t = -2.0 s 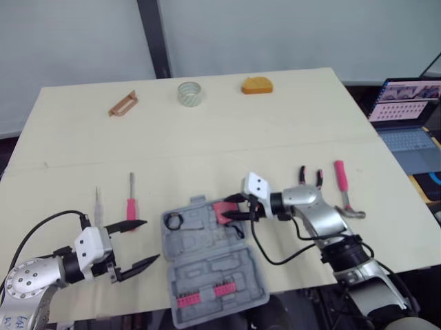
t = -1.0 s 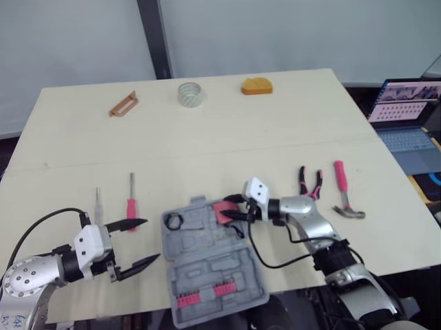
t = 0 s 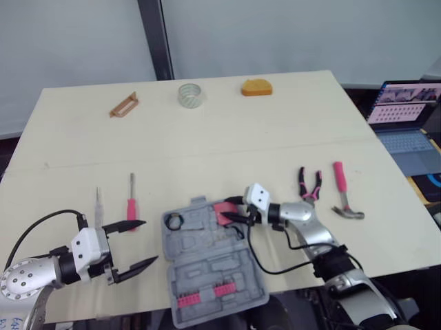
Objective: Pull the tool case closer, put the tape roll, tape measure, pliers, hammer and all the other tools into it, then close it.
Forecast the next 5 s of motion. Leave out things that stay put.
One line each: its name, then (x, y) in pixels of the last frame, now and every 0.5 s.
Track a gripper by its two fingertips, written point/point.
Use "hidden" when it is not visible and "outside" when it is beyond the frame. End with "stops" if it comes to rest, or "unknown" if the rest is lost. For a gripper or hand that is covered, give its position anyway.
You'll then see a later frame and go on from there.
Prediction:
pink and black pliers: (310, 191) (311, 190) (314, 192) (319, 195) (318, 194) (317, 193) (317, 193) (315, 192) (314, 192) (308, 186) (300, 178)
clear tester screwdriver: (98, 210) (98, 210) (102, 208) (108, 204) (107, 205) (106, 206) (106, 206) (103, 207) stops
left gripper: (147, 222)/(158, 256) (149, 220)/(161, 254) (145, 239)/(156, 273) (142, 251)/(154, 286) (157, 238)/(167, 275) (173, 222)/(179, 261) (172, 224)/(178, 262) (170, 226)/(177, 264) (169, 226)/(176, 264) (168, 222)/(175, 260) (167, 218)/(174, 256)
right gripper: (224, 199)/(220, 213) (227, 191)/(222, 205) (270, 229)/(265, 245) (289, 248)/(281, 281) (302, 239)/(287, 264) (319, 217)/(294, 227) (325, 201)/(303, 201) (324, 205)/(302, 204) (320, 201)/(303, 201) (315, 194)/(303, 195) (310, 187)/(301, 190)

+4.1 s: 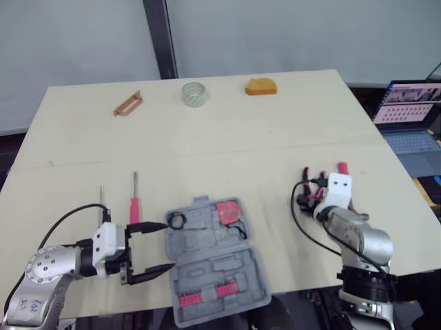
pink and black pliers: (314, 192) (306, 184) (299, 176) (258, 190) (219, 216) (203, 228) (199, 237) (196, 240) stops
left gripper: (169, 225)/(176, 263) (168, 221)/(175, 259) (167, 217)/(174, 255) (160, 215)/(167, 251) (147, 224)/(156, 259) (138, 231)/(147, 267) stops
right gripper: (319, 200)/(304, 199) (314, 193)/(302, 194) (309, 186)/(300, 188) (273, 195)/(270, 201) (239, 212)/(238, 219) (223, 221)/(223, 228) (218, 230)/(218, 237) (215, 233)/(215, 240) (213, 230)/(213, 246) (208, 224)/(208, 239) (204, 224)/(204, 231)

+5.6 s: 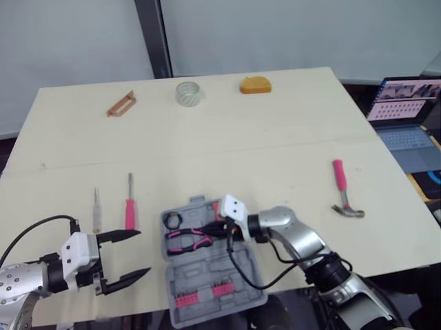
pink tape measure: (225, 212) (225, 212) (225, 213) (225, 214) (225, 214) (225, 214) (228, 212) (230, 212) stops
black tape roll: (172, 221) (173, 221) (173, 222) (173, 222) (173, 222) (174, 222) (176, 219) (179, 219) stops
pink and black pliers: (196, 240) (196, 240) (196, 241) (196, 241) (196, 241) (197, 241) (201, 239) (203, 238) stops
left gripper: (142, 232)/(152, 267) (141, 233)/(151, 268) (141, 234)/(151, 269) (142, 234)/(152, 269) (144, 234)/(154, 269) (145, 236)/(155, 270) (140, 249)/(150, 277) (152, 256)/(152, 258) (168, 258)/(169, 260) (174, 257)/(175, 259) (179, 256)/(179, 258)
right gripper: (201, 228)/(201, 231) (199, 229)/(200, 232) (199, 230)/(200, 233) (209, 223)/(209, 227) (225, 211)/(225, 217) (247, 206)/(244, 218) (291, 234)/(280, 261) (284, 243)/(284, 245) (273, 241)/(273, 243) (254, 241)/(254, 243) (255, 247)/(255, 249)

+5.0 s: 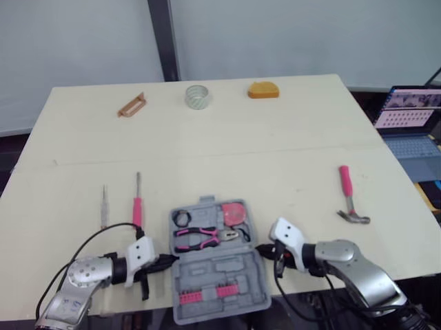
grey tool case: (219, 259) (223, 258) (225, 255) (224, 246) (224, 239) (224, 236) (223, 234) (223, 232) (222, 232) (224, 232) (226, 231)
pink tape measure: (234, 213) (237, 212) (240, 210) (241, 204) (240, 199) (240, 197) (239, 195) (239, 194) (239, 194) (242, 194) (246, 193)
black tape roll: (182, 219) (186, 217) (189, 213) (191, 205) (191, 200) (191, 198) (191, 196) (191, 195) (190, 195) (193, 194) (197, 193)
pink and black pliers: (205, 239) (209, 237) (212, 233) (212, 225) (212, 220) (212, 217) (212, 215) (212, 214) (211, 214) (213, 213) (217, 212)
left gripper: (179, 256)/(179, 258) (183, 254)/(183, 256) (186, 250)/(186, 252) (187, 241)/(187, 243) (187, 235)/(187, 237) (187, 231)/(187, 233) (187, 229)/(187, 231) (187, 228)/(187, 230) (178, 227)/(178, 229) (168, 227)/(168, 229) (160, 231)/(162, 235)
right gripper: (255, 247)/(255, 249) (255, 245)/(255, 247) (255, 241)/(255, 244) (254, 235)/(254, 237) (254, 229)/(254, 231) (254, 226)/(254, 228) (253, 224)/(253, 226) (253, 223)/(253, 225) (265, 220)/(265, 222) (276, 216)/(276, 218) (281, 214)/(280, 218)

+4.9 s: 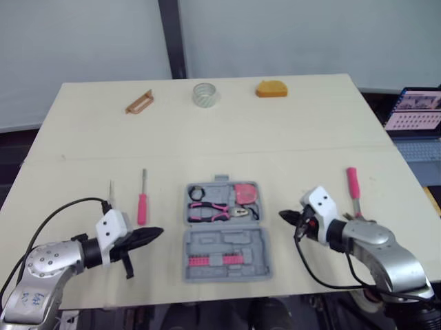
left gripper: (163, 229)/(163, 231) (149, 237)/(155, 249) (135, 246)/(147, 267) (121, 254)/(139, 285) (106, 233)/(131, 253) (74, 204)/(109, 208) (76, 196)/(110, 196) (95, 200)/(124, 199) (105, 200)/(130, 198) (113, 201)/(118, 201) (112, 195)/(118, 197)
right gripper: (279, 212)/(279, 214) (287, 219)/(285, 231) (294, 225)/(290, 247) (302, 231)/(296, 263) (297, 222)/(290, 256) (292, 212)/(285, 247) (295, 210)/(286, 245) (297, 210)/(287, 243) (297, 206)/(286, 239) (296, 204)/(285, 236) (293, 202)/(282, 235)

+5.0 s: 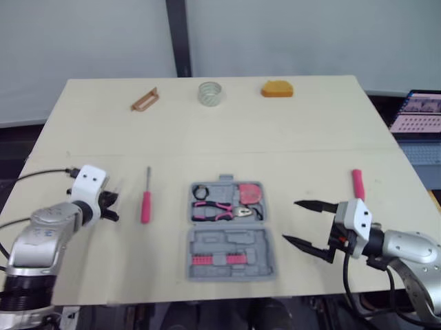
grey tool case: (230, 230) (231, 230) (231, 230) (233, 230) (234, 230) (234, 230) (234, 230) (234, 230) (232, 225) (230, 221) (230, 221)
pink tape measure: (249, 194) (250, 194) (250, 193) (253, 194) (255, 194) (255, 194) (255, 194) (255, 194) (256, 190) stops
black tape roll: (201, 192) (201, 192) (201, 192) (204, 192) (206, 192) (207, 192) (207, 192) (207, 192) (208, 186) (208, 181) hidden
pink and black pliers: (220, 212) (221, 212) (221, 212) (224, 212) (226, 212) (226, 212) (226, 212) hidden hidden (226, 202) (226, 202)
clear tester screwdriver: (113, 197) (169, 210) (201, 221) (219, 229) (227, 230) (231, 232) (234, 232) (235, 232) (232, 227) (227, 224) (227, 224)
left gripper: (112, 195)/(118, 197) (166, 209)/(169, 215) (198, 218)/(200, 225) (215, 225)/(216, 232) (222, 226)/(224, 232) (226, 229)/(227, 235) (229, 229)/(231, 234) (232, 229)/(233, 235) (232, 218)/(235, 237) (233, 210)/(238, 220) (232, 204)/(234, 208)
right gripper: (293, 202)/(282, 235) (292, 209)/(284, 245) (300, 225)/(296, 263) (301, 224)/(296, 261) (302, 225)/(297, 262) (302, 226)/(297, 263) (302, 228)/(298, 265) (304, 228)/(298, 265) (304, 228)/(298, 264) stops

